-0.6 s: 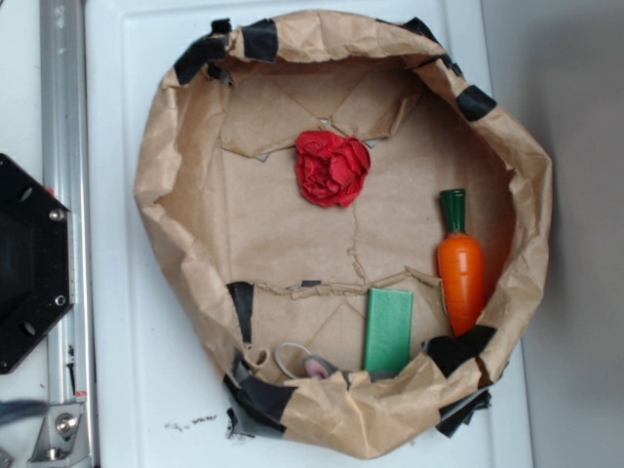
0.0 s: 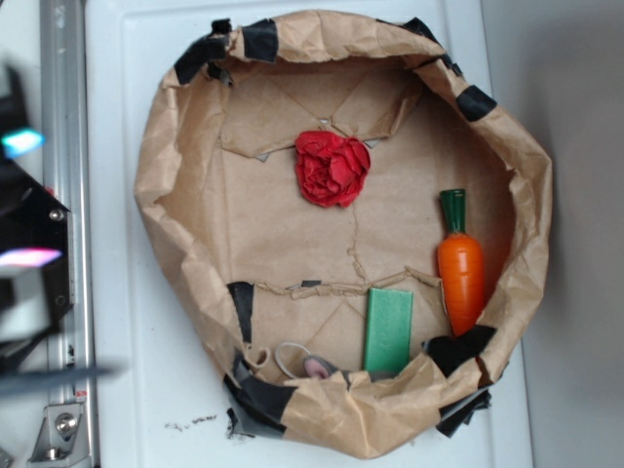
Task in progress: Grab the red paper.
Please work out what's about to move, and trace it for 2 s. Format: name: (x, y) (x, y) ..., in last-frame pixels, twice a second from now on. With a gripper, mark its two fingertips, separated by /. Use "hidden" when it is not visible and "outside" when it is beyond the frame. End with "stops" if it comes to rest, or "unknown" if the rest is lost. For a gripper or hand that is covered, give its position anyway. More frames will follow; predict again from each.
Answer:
crumpled red paper: (332, 169) hidden hidden hidden (351, 125)
black robot gripper: (37, 139)/(53, 256) (226, 131)/(221, 229) (343, 122)/(326, 203) (352, 110)/(335, 180) (361, 97)/(345, 156)

